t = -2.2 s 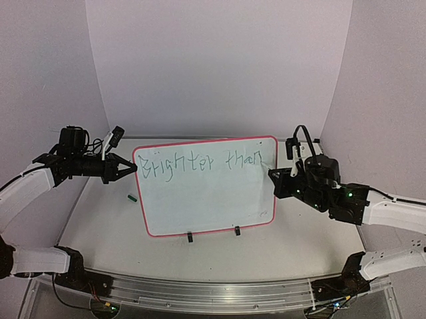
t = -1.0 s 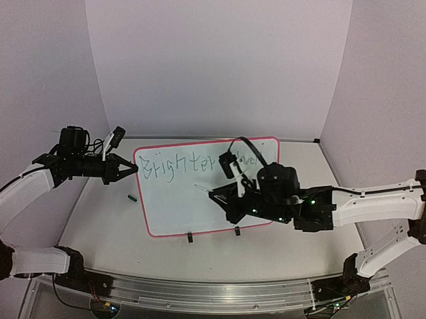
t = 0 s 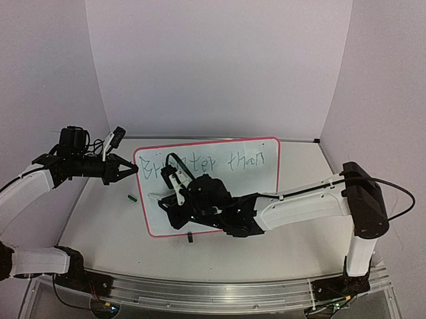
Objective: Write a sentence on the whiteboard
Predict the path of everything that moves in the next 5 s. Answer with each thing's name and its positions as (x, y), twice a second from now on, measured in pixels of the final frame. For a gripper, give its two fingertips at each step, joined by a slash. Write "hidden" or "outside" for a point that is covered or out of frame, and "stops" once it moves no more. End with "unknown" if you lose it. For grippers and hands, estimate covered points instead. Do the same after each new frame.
white marker pen: (160, 201) (162, 199) (174, 211) (172, 199) (173, 201) (171, 215) (172, 209) (173, 204) (177, 207) (181, 208) (183, 206)
right gripper: (158, 204)/(160, 200) (160, 202)/(162, 198) (172, 214)/(173, 210) (170, 202)/(172, 198) (171, 203)/(173, 199) (169, 217)/(171, 213) (170, 212)/(172, 208) (171, 207)/(173, 203) (175, 210)/(177, 206) (179, 211)/(180, 207) (181, 208)/(182, 205)

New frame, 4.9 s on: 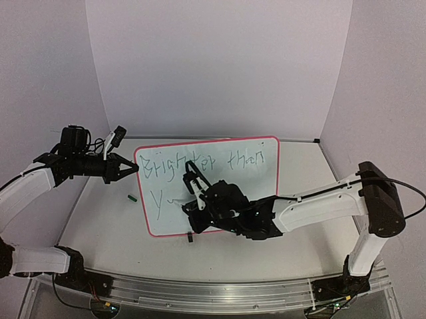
white marker pen: (184, 207) (179, 205) (179, 208) (181, 212) (185, 213) (191, 204) (194, 203) (193, 204) (189, 205) (191, 208) (194, 211)
right gripper: (182, 209)/(183, 205) (177, 207)/(179, 203) (177, 211)/(178, 207) (179, 215)/(180, 211) (183, 215)/(184, 212) (189, 207)/(190, 203) (192, 205)/(194, 201) (191, 207)/(192, 203) (187, 207)/(188, 203) (189, 211)/(190, 207) (192, 214)/(193, 210)

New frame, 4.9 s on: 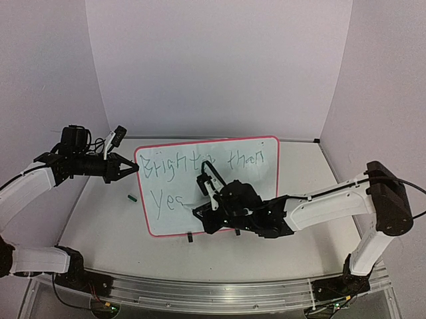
white marker pen: (194, 211) (192, 213) (193, 203) (194, 203) (196, 205) (199, 205) (197, 201) (196, 198) (197, 201) (200, 208) (203, 212)
right gripper: (192, 213)/(194, 209) (190, 215)/(191, 211) (191, 205)/(192, 201) (192, 205)/(194, 201) (194, 207)/(196, 203) (197, 208)/(198, 204) (195, 204)/(197, 200) (194, 201)/(195, 197) (195, 204)/(196, 200) (198, 211)/(199, 207) (201, 215)/(202, 211)

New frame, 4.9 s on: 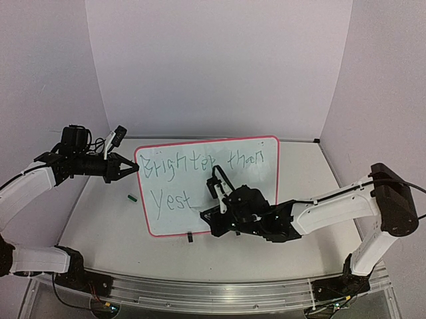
white marker pen: (202, 213) (208, 206) (213, 203) (211, 206) (206, 207) (208, 205) (207, 203) (206, 205) (207, 206) (212, 207) (212, 205)
right gripper: (200, 216)/(201, 212) (206, 209)/(207, 205) (211, 206)/(212, 202) (209, 209)/(210, 205) (204, 209)/(206, 206) (206, 208)/(208, 204) (205, 206)/(207, 202) (204, 207)/(205, 203) (205, 209)/(207, 205) (210, 210)/(211, 206) (210, 207)/(211, 203)

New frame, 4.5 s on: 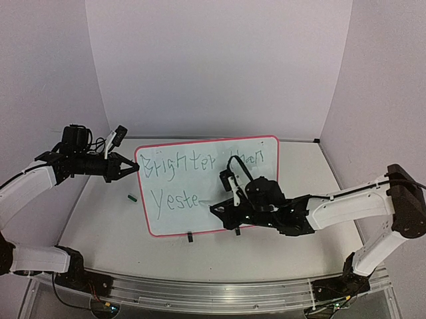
white marker pen: (212, 207) (212, 205) (212, 202) (214, 206) (214, 206) (214, 202) (219, 200) (223, 201) (222, 201) (220, 204) (221, 205)
right gripper: (210, 210)/(211, 206) (210, 207)/(211, 203) (210, 205)/(212, 201) (212, 209)/(213, 205) (212, 208)/(213, 204) (212, 204)/(214, 200) (216, 203)/(218, 199) (221, 203)/(223, 199) (220, 204)/(222, 200) (218, 207)/(219, 203) (219, 207)/(221, 203)

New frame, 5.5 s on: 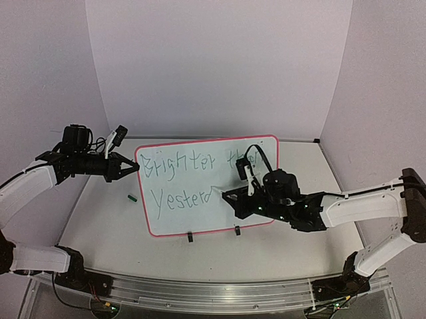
white marker pen: (224, 194) (224, 194) (224, 203) (229, 202) (231, 201) (229, 200) (230, 206) (232, 202) (233, 200) stops
right gripper: (222, 197)/(223, 193) (222, 197)/(223, 193) (222, 206)/(223, 202) (226, 205)/(228, 201) (229, 204)/(230, 200) (227, 203)/(229, 199) (228, 209)/(229, 205) (230, 204)/(231, 201) (231, 202)/(233, 199) stops

